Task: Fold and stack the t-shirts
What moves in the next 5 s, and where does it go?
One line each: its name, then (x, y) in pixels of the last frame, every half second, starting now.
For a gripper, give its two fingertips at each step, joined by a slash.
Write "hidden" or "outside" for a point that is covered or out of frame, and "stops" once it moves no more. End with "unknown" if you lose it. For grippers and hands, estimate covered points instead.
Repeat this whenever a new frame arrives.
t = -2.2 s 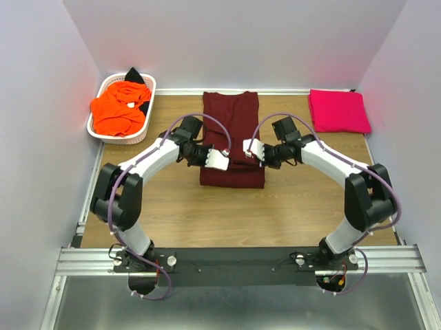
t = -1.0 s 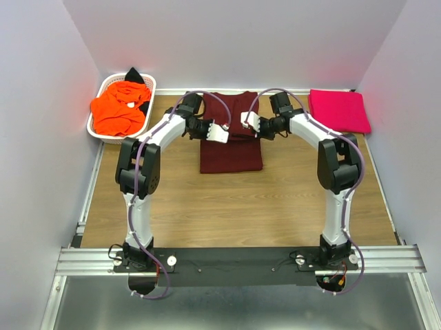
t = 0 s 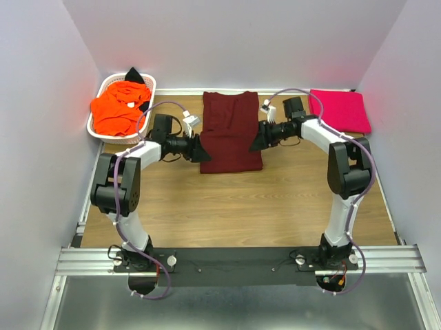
robot's left gripper: (208, 155)/(212, 158) (210, 164)/(214, 164) (205, 164)/(209, 165) (228, 170)/(228, 170) (214, 175)/(214, 175) (216, 142)/(221, 147) (229, 134)/(232, 134) (208, 134)/(214, 131) (195, 109)/(206, 120) (214, 166)/(214, 172) (217, 173)/(216, 178)
robot's right gripper: (249, 150)/(254, 148) (248, 166)/(252, 168) (256, 163)/(261, 165) (238, 171)/(239, 172) (246, 178)/(248, 180) (242, 138)/(246, 142) (234, 134)/(240, 141) (241, 133)/(246, 140) (250, 120)/(257, 118) (264, 170)/(267, 163) (263, 176)/(265, 167)

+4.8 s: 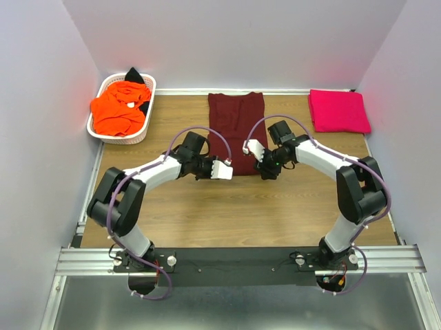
maroon t-shirt: (238, 135) (238, 135) (238, 135) (238, 134) (237, 134) (237, 144) (237, 161) (235, 171) (232, 185) stops
robot's left gripper: (217, 170)/(216, 176) (216, 173)/(214, 179) (216, 173)/(215, 177) (214, 175)/(214, 175) (210, 163)/(210, 163) (208, 170)/(208, 170) (210, 148)/(210, 148) (209, 155)/(209, 155) (206, 173)/(206, 173) (208, 147)/(209, 157) (227, 161)/(227, 171)
robot's right gripper: (263, 178)/(264, 170) (264, 176)/(266, 164) (264, 176)/(266, 164) (264, 170)/(264, 169) (264, 162)/(264, 162) (273, 169)/(273, 169) (269, 158)/(269, 158) (264, 161)/(264, 161) (263, 174)/(264, 172) (252, 144)/(255, 142) (237, 144)/(239, 145)

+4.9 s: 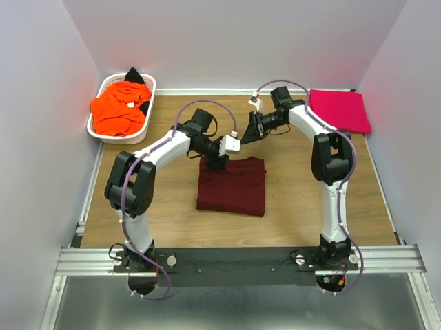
maroon t-shirt: (232, 186) (232, 186) (232, 186) (231, 185) (229, 181) (227, 182) (229, 185) (231, 197) (234, 202) (236, 200) (236, 197)
robot's left gripper: (226, 159)/(225, 169) (228, 171)/(228, 175) (228, 176)/(228, 176) (229, 165)/(229, 165) (226, 156)/(226, 156) (225, 158)/(225, 158) (225, 176)/(225, 176) (228, 189)/(228, 189) (232, 184)/(232, 184) (234, 175)/(234, 175) (231, 172)/(231, 172)
robot's right gripper: (240, 143)/(242, 143) (231, 155)/(232, 156) (226, 167)/(227, 168) (227, 170)/(227, 170) (227, 170)/(228, 171) (227, 169)/(228, 170) (226, 158)/(227, 158) (224, 168)/(224, 168) (219, 181)/(220, 181) stops

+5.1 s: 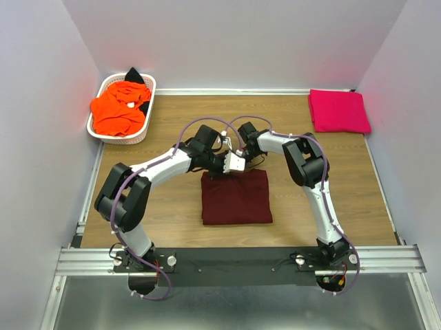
robot's left gripper: (230, 174)/(230, 174) (231, 172)/(229, 183) (216, 167)/(216, 178) (205, 165)/(207, 175) (205, 169)/(208, 177) (207, 177)/(207, 177) stops
robot's right gripper: (220, 183)/(221, 182) (216, 173)/(220, 169) (235, 144)/(242, 138) (250, 161)/(255, 156) (254, 169)/(258, 165) (256, 173)/(260, 169) (258, 174)/(259, 173) (259, 167)/(259, 166) (260, 169)/(262, 166) (259, 171)/(260, 170) (260, 166)/(260, 166)

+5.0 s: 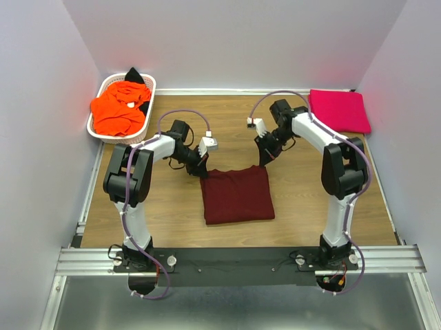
maroon t-shirt: (237, 196) (239, 192) (233, 187) (225, 179) (225, 179) (225, 178) (220, 167) (220, 167) (220, 164) (220, 165) (216, 165)
robot's left gripper: (208, 176)/(208, 176) (208, 176)/(208, 176) (199, 167)/(199, 167) (195, 153)/(196, 154) (194, 135)/(204, 146) (212, 155)/(220, 156) (200, 144)/(208, 144) (204, 163)/(211, 162) (201, 164)/(208, 167) (211, 180)/(214, 179) (203, 179)/(207, 178)
robot's right gripper: (260, 165)/(260, 165) (259, 163)/(259, 163) (257, 162)/(257, 162) (255, 160)/(255, 160) (244, 138)/(256, 134) (235, 155)/(243, 161) (241, 134)/(249, 139) (223, 160)/(230, 167) (230, 151)/(236, 157) (220, 174)/(226, 183) (228, 171)/(234, 179)

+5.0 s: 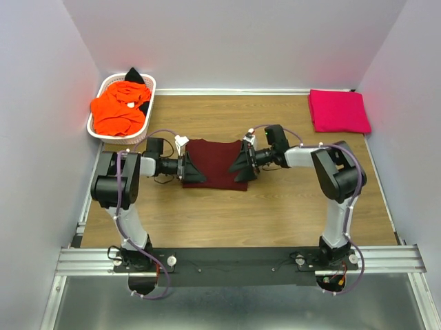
maroon t-shirt: (216, 165) (216, 165) (216, 165) (216, 165) (215, 164) (219, 164) (222, 164) (224, 165) (230, 161) (258, 141) (291, 115)
robot's left gripper: (203, 179)/(207, 178) (207, 139)/(215, 154) (246, 187)/(246, 192) (246, 185)/(245, 194) (244, 184)/(244, 184) (249, 177)/(249, 177) (255, 169)/(255, 169) (257, 169)/(257, 169) (257, 164)/(258, 173) (227, 138)/(233, 159) (218, 155)/(225, 175)
robot's right gripper: (228, 171)/(234, 179) (246, 153)/(255, 157) (255, 157)/(267, 165) (255, 158)/(267, 167) (254, 159)/(267, 169) (252, 157)/(260, 170) (247, 154)/(251, 165) (246, 150)/(249, 157) (247, 150)/(247, 150) (271, 122)/(271, 122) (300, 92)/(300, 92)

